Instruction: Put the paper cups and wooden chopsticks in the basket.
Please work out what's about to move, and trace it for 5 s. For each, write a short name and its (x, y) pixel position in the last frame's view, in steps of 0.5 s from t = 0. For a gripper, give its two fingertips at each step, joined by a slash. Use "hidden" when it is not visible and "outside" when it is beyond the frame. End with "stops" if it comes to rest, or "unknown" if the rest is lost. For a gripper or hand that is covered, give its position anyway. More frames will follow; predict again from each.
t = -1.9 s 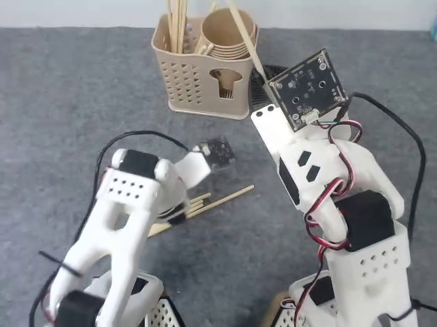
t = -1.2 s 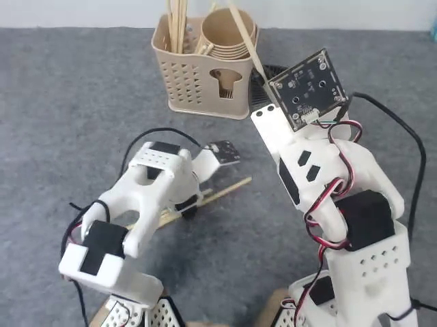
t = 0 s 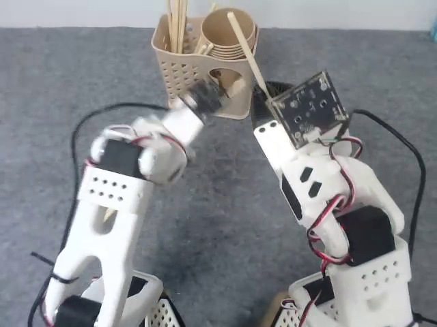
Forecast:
wooden chopstick: (259, 76) (259, 102) (255, 124) (255, 128) (255, 128) (262, 108) (271, 84) (248, 46) (219, 19) (193, 27) (188, 34)
wooden chopstick: hidden hidden hidden (175, 25) (178, 34) (183, 38) (188, 40) stops
left gripper: (160, 158)/(164, 161) (156, 71)/(160, 72) (161, 7)/(166, 7) (164, 3)/(169, 3) (156, 10)/(174, 9) (126, 26)/(160, 21) (90, 45)/(140, 35) (83, 93)/(139, 87) (96, 146)/(147, 132) (103, 163)/(150, 143) (111, 160)/(157, 143)
right gripper: (258, 84)/(265, 82) (257, 106)/(264, 104) (253, 127)/(259, 124) (253, 131)/(259, 128) (253, 131)/(259, 128) (258, 110)/(265, 108) (264, 83)/(273, 83) (251, 25)/(261, 26) (223, 1)/(231, 0) (199, 4)/(207, 2) (208, 18)/(216, 15)

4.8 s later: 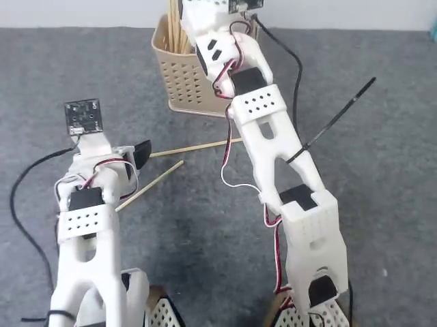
wooden chopstick: (188, 33) (188, 36) (187, 40) stops
wooden chopstick: (193, 148) (193, 148) (193, 148) (194, 148) (197, 150) (200, 152) (201, 154) (199, 156) (197, 158) (204, 136) (199, 72)
left gripper: (104, 163)/(150, 141) (121, 156)/(167, 145) (137, 148)/(183, 150) (152, 142)/(196, 154) (162, 145)/(193, 158) (172, 148)/(191, 162) (179, 152)/(190, 165) (183, 156)/(191, 166) (186, 160)/(192, 166) (189, 143)/(193, 147) (189, 77)/(193, 80)
right gripper: (195, 7)/(203, 4) (228, 35)/(235, 32) (260, 62)/(267, 61) (288, 88)/(294, 86) (297, 104)/(302, 103) (306, 121)/(311, 120) (311, 131)/(316, 130) (310, 133)/(315, 131) (309, 134)/(314, 133) (305, 136)/(309, 135) (286, 152)/(290, 150)

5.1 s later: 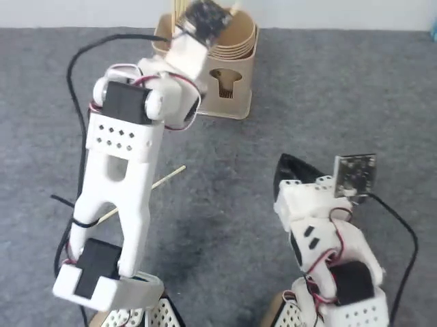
wooden chopstick: (197, 58) (188, 33) (182, 35) (179, 41) (170, 44) stops
wooden chopstick: (132, 200) (132, 200) (132, 200) (132, 200) (132, 200) (132, 200) (132, 200) (132, 200) (131, 199) (133, 171) (135, 136)
wooden chopstick: hidden (190, 42) (190, 42) (191, 44) (195, 50) stops
left gripper: (188, 63)/(193, 65) (186, 10)/(191, 11) (178, 15)/(183, 16) (171, 26)/(195, 20) (129, 34)/(192, 31) (76, 41)/(145, 35) outside outside outside outside outside
right gripper: (281, 155)/(285, 154) (262, 170)/(266, 168) (257, 173)/(261, 172) (257, 173)/(261, 172) (251, 176)/(256, 175) (219, 193)/(226, 186) (173, 205)/(176, 182) (143, 208)/(149, 182) (136, 201)/(140, 189) (137, 174)/(140, 166) (139, 141)/(142, 137)

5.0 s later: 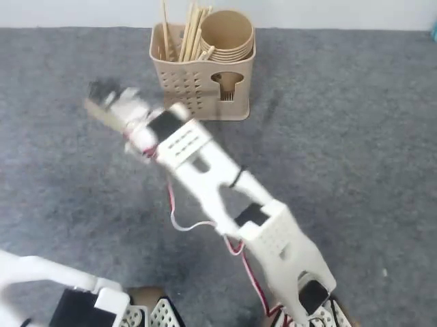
wooden chopstick: (135, 136) (155, 89) (174, 42) (186, 19) (187, 31) (189, 42) (191, 47) stops
left gripper: outside outside outside (22, 205)/(69, 182) (42, 198)/(90, 179) (63, 193)/(112, 176) (86, 191)/(135, 170) (107, 194)/(157, 176) (121, 200)/(171, 186) (125, 204)/(174, 191) (127, 204)/(175, 196)
right gripper: (139, 141)/(142, 137) (157, 87)/(161, 84) (175, 34)/(181, 32) (185, 2)/(194, 0) (185, 5)/(196, 1) (195, 10)/(208, 5) (250, 28)/(261, 22) (295, 86)/(304, 82) (317, 159)/(324, 157) (314, 205)/(320, 202) (315, 224)/(320, 223)

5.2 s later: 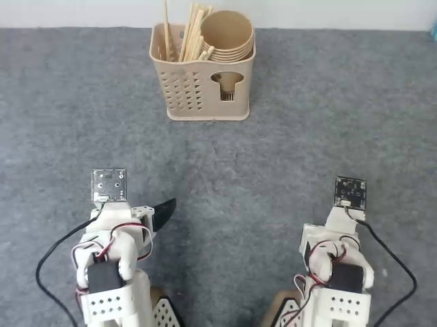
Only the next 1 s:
left gripper: (127, 204)/(175, 198) (127, 203)/(132, 200) (128, 208)/(133, 208)

